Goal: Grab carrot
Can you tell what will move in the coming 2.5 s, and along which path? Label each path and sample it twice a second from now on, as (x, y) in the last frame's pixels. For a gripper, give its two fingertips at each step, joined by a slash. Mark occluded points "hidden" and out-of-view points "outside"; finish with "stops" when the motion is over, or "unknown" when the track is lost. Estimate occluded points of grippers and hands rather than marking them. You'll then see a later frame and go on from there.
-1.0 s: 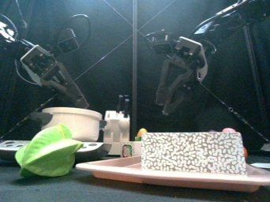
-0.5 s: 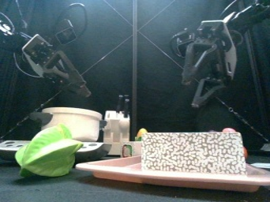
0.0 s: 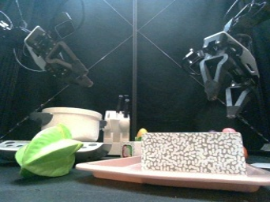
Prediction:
left gripper: (87, 72)/(91, 85) (86, 74)/(90, 87) (85, 76)/(88, 89) (83, 77)/(88, 91) stops
right gripper: (211, 100)/(231, 117) (215, 119)/(243, 127) (223, 142)/(251, 147) (226, 156)/(250, 159) (229, 158)/(247, 161) (231, 158)/(243, 160)

